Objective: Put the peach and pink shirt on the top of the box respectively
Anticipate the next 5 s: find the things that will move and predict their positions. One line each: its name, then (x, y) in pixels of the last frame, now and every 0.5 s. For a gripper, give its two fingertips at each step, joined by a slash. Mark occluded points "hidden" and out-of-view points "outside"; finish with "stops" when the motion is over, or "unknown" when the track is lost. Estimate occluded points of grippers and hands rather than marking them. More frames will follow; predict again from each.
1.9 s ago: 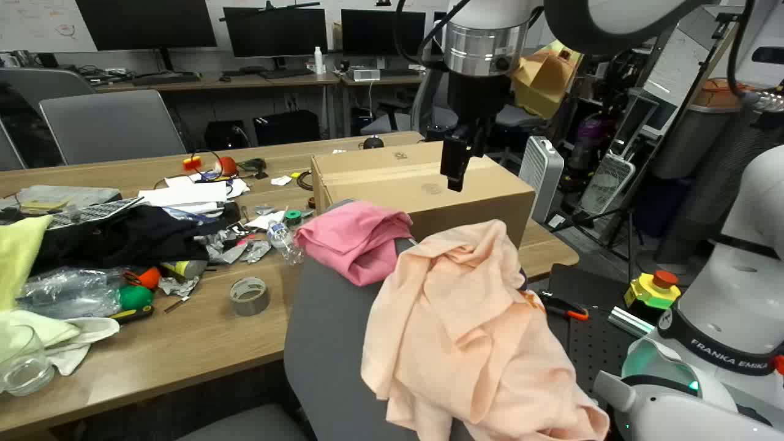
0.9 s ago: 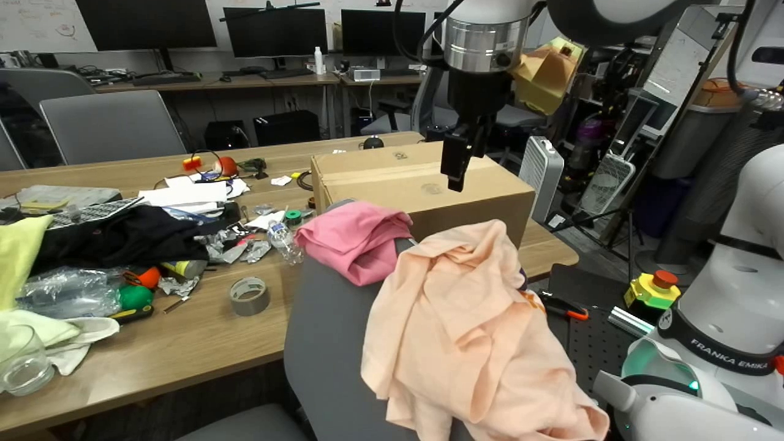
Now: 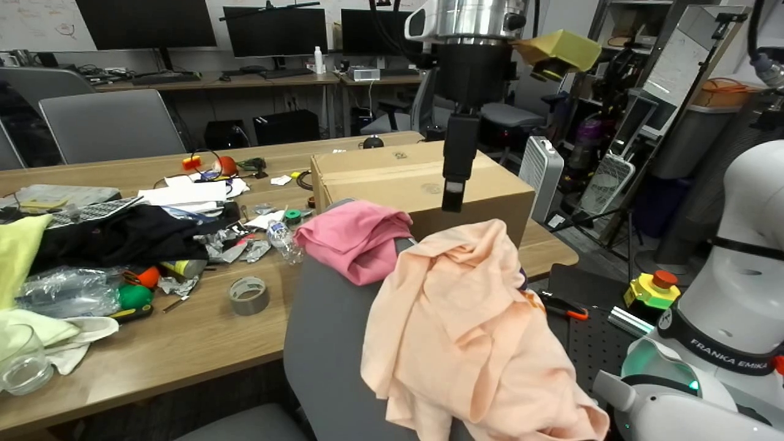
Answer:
peach shirt: (470, 337) (470, 337) (470, 337) (470, 338) (470, 339) (469, 336) (458, 293) (442, 232) (429, 175) (426, 128) (430, 102)
gripper: (454, 187)/(452, 211) (457, 222)/(465, 254) (459, 231)/(468, 262) (460, 243)/(471, 276) (460, 254)/(466, 284) (452, 263)/(453, 270) (435, 228)/(435, 231) (440, 138)/(440, 141) (442, 56)/(443, 60) outside/(447, 3) outside

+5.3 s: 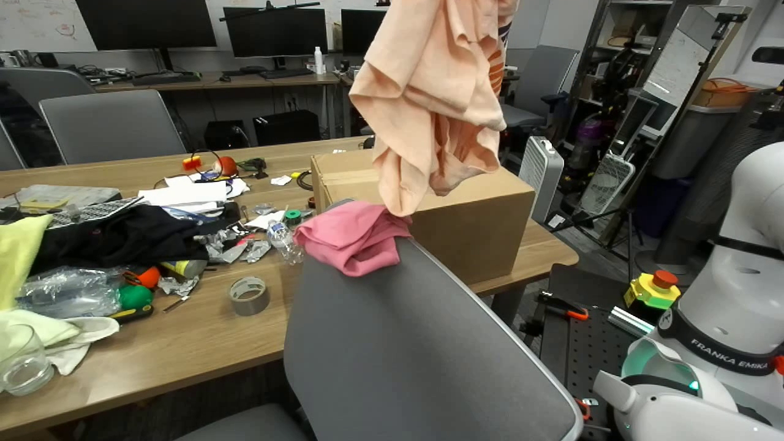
peach shirt: (432, 86) (437, 71) (449, 82) (469, 125) (470, 142) (471, 159) (472, 172) stops
gripper: outside outside (466, 2)/(463, 5) (498, 1)/(482, 13) outside/(451, 36) (454, 8)/(417, 52) (419, 38)/(391, 79) (386, 120)/(373, 162) (387, 202)/(391, 251) (396, 222)/(402, 277) (391, 218)/(395, 279)

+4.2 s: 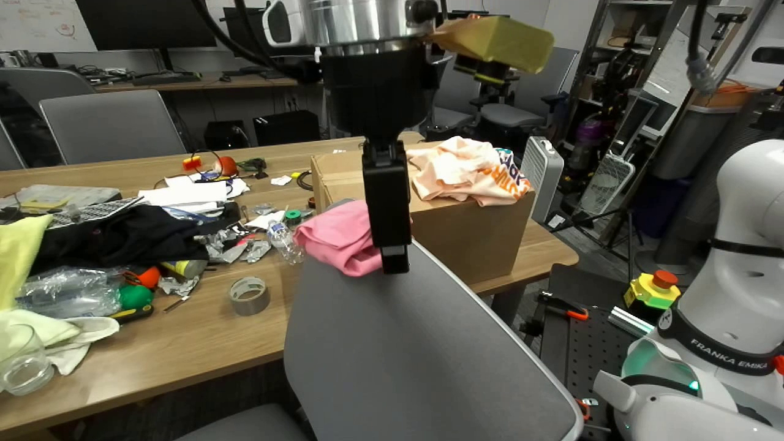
pink shirt: (355, 236) (355, 236) (355, 236) (355, 237) (355, 237) (354, 232) (352, 218) (349, 203) (350, 181) (360, 137) (378, 97)
gripper: (391, 216)/(396, 266) (394, 220)/(399, 278) (388, 214)/(392, 276) (380, 198)/(381, 259) (377, 201)/(378, 260) (376, 194)/(375, 249) (372, 207)/(371, 242) (368, 216)/(367, 225) (363, 158)/(361, 166) (368, 110)/(364, 117) (385, 68)/(380, 74)

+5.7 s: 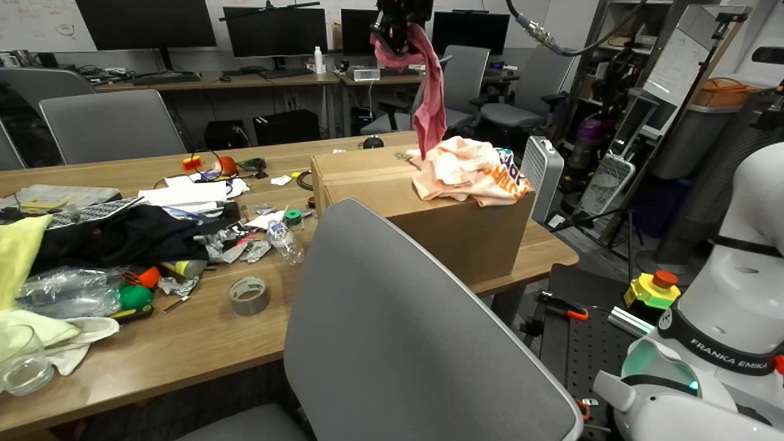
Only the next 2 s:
pink shirt: (416, 81) (419, 131) (420, 148) stops
gripper: (421, 48)/(416, 54) (436, 46)/(413, 66) (436, 71)/(410, 103) (463, 96)/(448, 127) (498, 116)/(472, 139)

